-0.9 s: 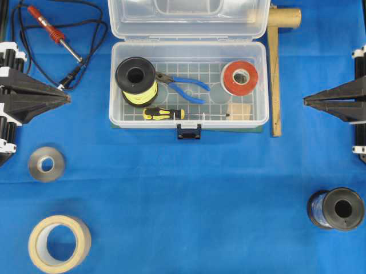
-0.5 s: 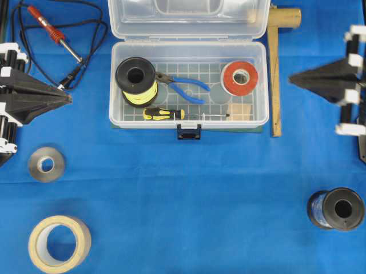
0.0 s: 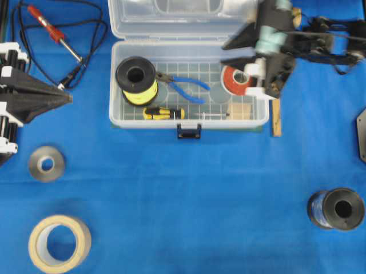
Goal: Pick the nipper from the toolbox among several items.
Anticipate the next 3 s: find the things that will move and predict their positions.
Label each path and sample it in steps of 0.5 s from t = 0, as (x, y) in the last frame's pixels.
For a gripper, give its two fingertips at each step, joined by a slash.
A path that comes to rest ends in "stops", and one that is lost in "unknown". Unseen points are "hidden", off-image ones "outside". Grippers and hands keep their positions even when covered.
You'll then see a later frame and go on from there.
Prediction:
blue-handled nipper: (182, 87) (182, 87) (182, 84) (188, 79) (198, 75) (188, 170) (187, 187)
robot's right gripper: (221, 67)/(226, 47) (187, 83)/(193, 57) (187, 82)/(190, 68) (187, 68)/(189, 59) (203, 72)/(205, 61) (197, 172)/(196, 162) (197, 187)/(197, 178)

